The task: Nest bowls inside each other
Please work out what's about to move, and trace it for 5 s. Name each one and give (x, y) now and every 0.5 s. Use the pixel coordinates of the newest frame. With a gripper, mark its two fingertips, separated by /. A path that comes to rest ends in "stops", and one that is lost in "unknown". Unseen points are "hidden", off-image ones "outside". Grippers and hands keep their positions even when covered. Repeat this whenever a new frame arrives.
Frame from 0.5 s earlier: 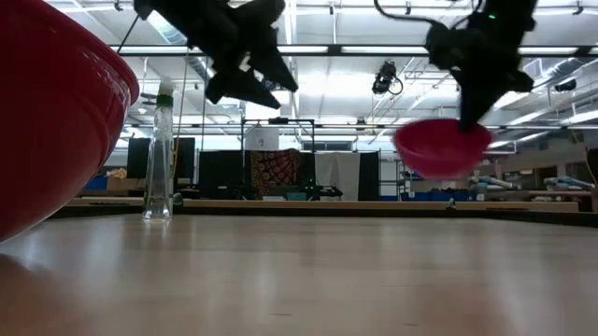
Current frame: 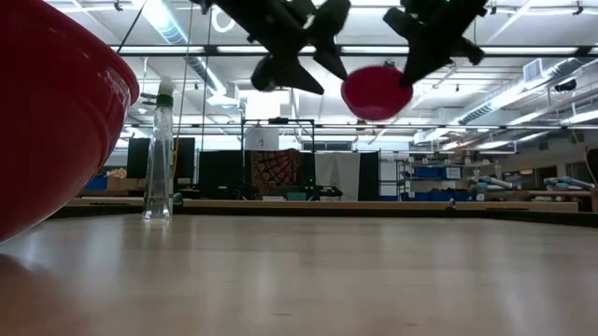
small red bowl: (377, 92) (368, 83) (360, 73) (351, 63) (328, 65) (304, 67) (215, 39) (110, 0) hidden hidden hidden
robot's left gripper: (321, 91)/(344, 78) (327, 87)/(350, 73) (332, 79)/(346, 70) (334, 78)/(335, 77) (336, 80)/(336, 80) (298, 80)/(299, 80) (238, 63)/(239, 62) outside outside outside outside
robot's right gripper: (405, 89)/(406, 89) (386, 65)/(387, 65) (381, 60)/(382, 60) (373, 56)/(378, 58) (374, 56)/(387, 64) (358, 35)/(368, 51) (355, 33)/(362, 49) (367, 75)/(375, 85) (365, 74)/(374, 84) (363, 71)/(371, 81) (362, 67)/(369, 80)

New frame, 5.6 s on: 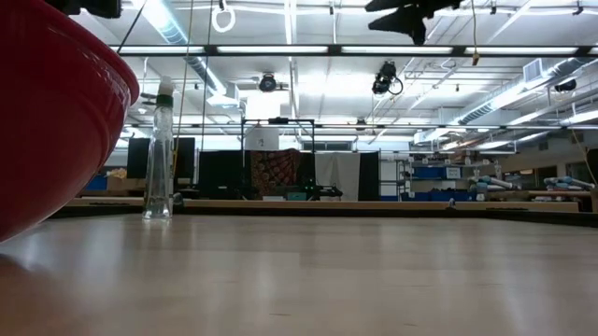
robot's left gripper: (64, 82)/(59, 70) (106, 69)/(110, 59) (122, 105)/(127, 93) (149, 106)/(152, 92) (149, 107)/(152, 94) (149, 101)/(151, 100) stops
robot's right gripper: (364, 14)/(367, 31) (398, 40)/(401, 58) (423, 101)/(424, 118) (431, 71)/(428, 83) (429, 98)/(428, 107) (429, 121)/(429, 127) stops

